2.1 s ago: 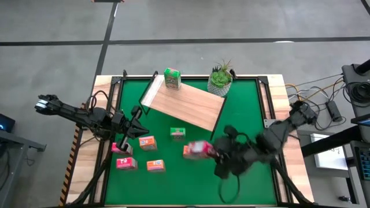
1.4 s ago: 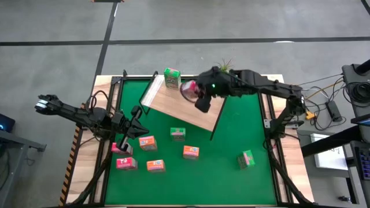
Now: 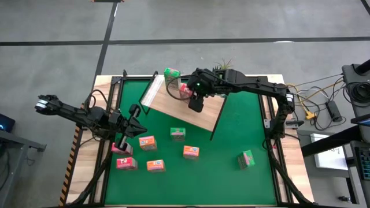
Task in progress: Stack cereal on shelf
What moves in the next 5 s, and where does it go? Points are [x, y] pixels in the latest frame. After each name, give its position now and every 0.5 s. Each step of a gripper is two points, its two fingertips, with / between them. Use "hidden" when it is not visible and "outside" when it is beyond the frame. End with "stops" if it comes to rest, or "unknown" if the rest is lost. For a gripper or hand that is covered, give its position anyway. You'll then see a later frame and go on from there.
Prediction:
pink cereal box: [188, 93] [188, 93] [188, 93] [188, 94] [188, 94] [188, 94] [188, 93] [189, 92] [190, 88] stops
robot's right gripper: [190, 96]/[194, 88] [185, 91]/[188, 84] [186, 96]/[188, 89] [192, 99]/[195, 89] [197, 99]/[201, 91] [191, 101]/[197, 93] [189, 96]/[194, 88] [189, 95]/[193, 89] [191, 89]/[194, 83] stops

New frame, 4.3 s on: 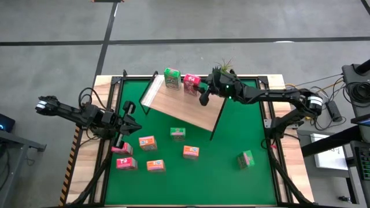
robot's right gripper: [193, 86]/[196, 80] [193, 87]/[195, 82] [193, 88]/[197, 80] [195, 91]/[199, 83] [190, 104]/[192, 99] [187, 102]/[187, 102] [185, 95]/[185, 95] [189, 92]/[189, 92] [190, 93]/[190, 93] [187, 100]/[187, 100] [186, 119]/[186, 119]

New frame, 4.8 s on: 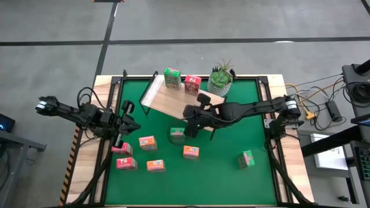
orange cereal box: [191, 153] [191, 153] [191, 153] [191, 153] [191, 153] [191, 152] [191, 152] [191, 152] [189, 152] [191, 140] [199, 111]
robot's right gripper: [186, 112]/[186, 112] [185, 134]/[185, 134] [193, 151]/[193, 151] [191, 152]/[193, 144] [191, 156]/[193, 145] [191, 155]/[192, 147] [191, 155]/[192, 147] [191, 154]/[192, 147] [189, 155]/[190, 148] [190, 139]/[191, 131] [200, 106]/[202, 100]

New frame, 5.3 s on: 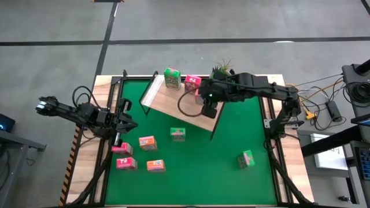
orange cereal box: [203, 96] [210, 93] [213, 93] [210, 94] [211, 94] stops
robot's right gripper: [204, 98]/[206, 92] [211, 94]/[213, 88] [214, 95]/[216, 89] [211, 95]/[213, 90] [212, 95]/[214, 89] [211, 96]/[214, 87] [210, 92]/[214, 84] [216, 105]/[218, 101] [219, 98]/[220, 98] [217, 94]/[217, 94] [217, 94]/[217, 94]

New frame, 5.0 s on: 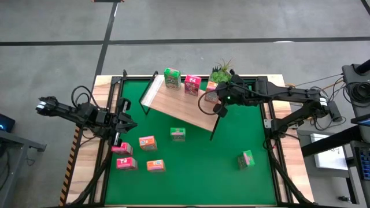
robot's left gripper: [136, 124]/[136, 124] [136, 124]/[136, 124] [139, 126]/[139, 126] [151, 132]/[151, 132] [163, 137]/[163, 137] [168, 138]/[168, 138] [168, 133]/[168, 133] stops
robot's right gripper: [217, 94]/[217, 94] [210, 106]/[211, 106] [199, 124]/[199, 124] [197, 128]/[197, 128] [205, 128]/[205, 128] [211, 113]/[211, 113] [206, 102]/[206, 102] [206, 97]/[206, 97] [207, 95]/[207, 95] [209, 98]/[209, 98] [208, 99]/[208, 99]

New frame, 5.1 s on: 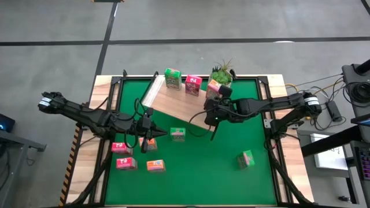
robot's left gripper: [167, 133]/[167, 133] [167, 133]/[167, 133] [167, 133]/[167, 133] [167, 134]/[167, 134] [167, 134]/[167, 134] [168, 142]/[168, 142] [171, 145]/[171, 145] [170, 146]/[170, 146] [152, 147]/[153, 149] [147, 138]/[147, 148] [147, 136]/[147, 147]
robot's right gripper: [209, 100]/[209, 100] [215, 100]/[215, 100] [215, 98]/[215, 98] [214, 101]/[214, 100] [206, 111]/[207, 111] [203, 122]/[203, 122] [213, 130]/[213, 129] [216, 129]/[216, 129] stops

